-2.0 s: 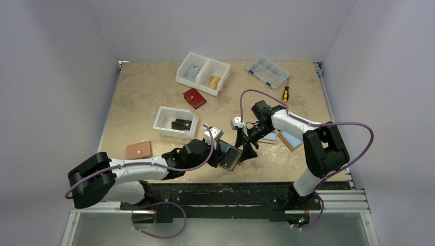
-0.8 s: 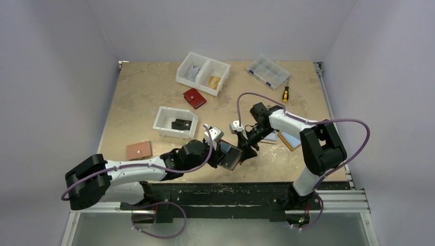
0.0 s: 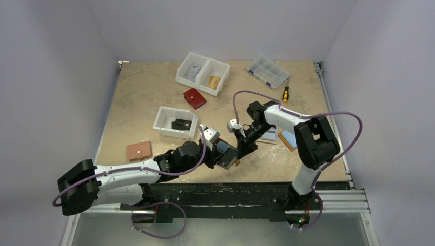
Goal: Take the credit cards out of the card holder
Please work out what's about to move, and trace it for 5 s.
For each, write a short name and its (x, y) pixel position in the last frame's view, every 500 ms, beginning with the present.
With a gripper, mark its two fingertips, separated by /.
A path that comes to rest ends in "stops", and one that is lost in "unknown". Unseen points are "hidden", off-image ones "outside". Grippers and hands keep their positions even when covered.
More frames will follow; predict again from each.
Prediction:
black credit card: (226, 158) (223, 158) (218, 160) (213, 166) (213, 166) (218, 165) (226, 165) (227, 165) stops
robot's left gripper: (225, 153)/(225, 154) (221, 154)/(222, 154) (215, 156)/(216, 156) (210, 161)/(211, 161) (210, 161)/(211, 161) (218, 160)/(219, 160) (226, 159)/(227, 159) (225, 158)/(226, 159) (209, 144)/(223, 149) (213, 152)/(228, 159) (226, 159)/(232, 164)
robot's right gripper: (238, 157)/(237, 156) (238, 162)/(238, 161) (238, 163)/(237, 162) (238, 163)/(236, 157) (239, 156)/(238, 148) (237, 160)/(232, 151) (233, 164)/(228, 156) (229, 160)/(229, 160) stops

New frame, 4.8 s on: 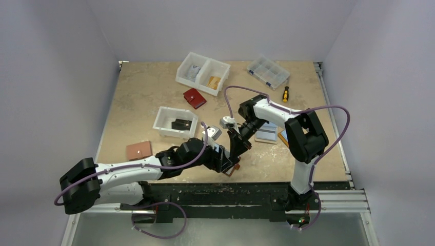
black credit card: (230, 164) (230, 163) (208, 140) (187, 116) (181, 115) (182, 117) (183, 121) stops
robot's left gripper: (222, 156)/(232, 163) (228, 163)/(228, 163) (215, 155)/(215, 156) (185, 118)/(186, 118) (179, 117)/(179, 117) (181, 117)/(181, 117) (178, 120)/(183, 118) (152, 109)/(171, 102) (160, 115)/(177, 111) (171, 130)/(186, 127) (177, 142)/(191, 139)
robot's right gripper: (230, 159)/(230, 158) (231, 158)/(231, 158) (240, 152)/(235, 143) (244, 147)/(240, 138) (244, 148)/(240, 139) (245, 148)/(240, 139) (244, 148)/(240, 139) (246, 148)/(243, 138) (254, 142)/(252, 126) (262, 140)/(264, 122) (263, 140)/(266, 122)

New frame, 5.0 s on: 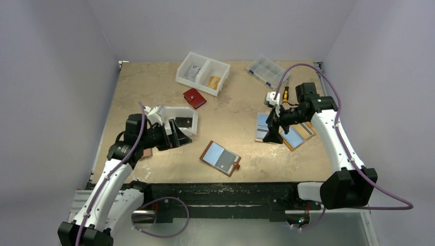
robot's left gripper: (178, 143)/(191, 140) (191, 150)/(204, 149) (207, 162)/(223, 163) (215, 162)/(233, 166) (216, 158)/(232, 161) (217, 160)/(232, 165) (218, 161)/(232, 168) (217, 161)/(230, 168) (222, 163)/(229, 167) (218, 163)/(223, 164) (216, 163)/(220, 164)
robot's right gripper: (263, 140)/(266, 122) (261, 134)/(267, 118) (268, 124)/(280, 115) (262, 137)/(266, 122) (253, 146)/(255, 128) (253, 148)/(256, 130) (253, 149)/(255, 132) (253, 149)/(255, 132) (254, 150)/(255, 133) (254, 152)/(255, 136) (243, 148)/(242, 140)

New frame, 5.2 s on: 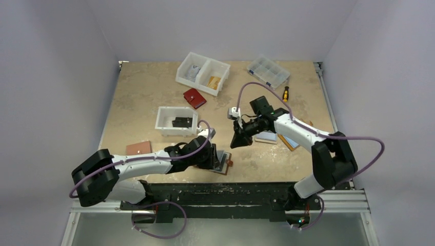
brown card holder: (212, 160) (211, 162) (210, 163) (210, 162) (210, 162) (210, 162) (212, 159) (217, 151) (224, 147) (228, 143) (231, 141)
black credit card: (220, 161) (219, 162) (218, 163) (217, 162) (217, 162) (217, 162) (219, 160) (225, 154) (231, 149) (235, 146) (238, 144)
robot's left gripper: (216, 164)/(220, 164) (215, 165)/(218, 165) (210, 164)/(222, 164) (207, 161)/(221, 160) (208, 160)/(217, 160) (203, 160)/(207, 160) (206, 160)/(207, 160) (216, 152)/(217, 152) (224, 148)/(224, 148) (227, 145)/(228, 145) (230, 143)/(230, 143)
robot's right gripper: (231, 146)/(231, 146) (225, 152)/(226, 152) (219, 157)/(219, 157) (216, 158)/(216, 158) (215, 157)/(215, 157) (218, 159)/(218, 159) (226, 162)/(224, 158) (235, 155)/(232, 148) (235, 149)/(233, 145) (235, 146)/(233, 142) (235, 141)/(233, 139)

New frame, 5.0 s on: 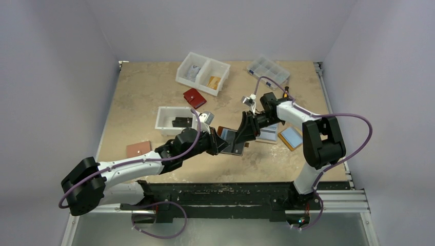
brown card holder: (230, 141) (232, 141) (233, 142) (234, 142) (235, 143) (234, 144) (231, 145) (222, 151) (208, 164) (205, 166) (210, 164)
robot's left gripper: (229, 143)/(230, 143) (229, 143)/(229, 143) (228, 144)/(230, 144) (225, 143)/(231, 144) (224, 143)/(231, 144) (225, 145)/(228, 145) (223, 146)/(224, 146) (217, 150)/(218, 150) (204, 160)/(205, 160) (199, 162)/(199, 162) (216, 156)/(217, 156)
robot's right gripper: (235, 141)/(233, 139) (235, 139)/(234, 139) (236, 141)/(236, 141) (237, 143)/(237, 143) (237, 144)/(237, 144) (237, 143)/(237, 143) (238, 144)/(238, 144) (239, 146)/(239, 146) stops

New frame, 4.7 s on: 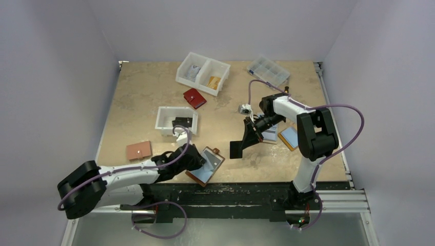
brown card holder: (205, 166) (214, 162) (222, 157) (228, 154) stops
black credit card: (236, 149) (239, 146) (243, 142) (245, 140) (250, 134) (256, 128) (257, 125) (261, 124) (260, 121) (254, 121) (249, 124)
robot's left gripper: (205, 160)/(205, 160) (226, 151)/(227, 151) (228, 150)/(229, 150) (209, 153)/(216, 152) (196, 146)/(211, 140) (209, 142)/(218, 135) (224, 133)/(230, 125) (231, 131)/(234, 122) (237, 132)/(239, 119) (244, 129)/(245, 115) (247, 126)/(247, 120)
robot's right gripper: (241, 147)/(241, 147) (245, 141)/(245, 141) (249, 137)/(249, 137) (250, 138)/(250, 138) (254, 136)/(254, 135) (261, 127)/(261, 126) (263, 123)/(263, 123) (262, 124)/(262, 123) (263, 121)/(263, 120) (261, 119)/(261, 119) (255, 124)/(255, 123)

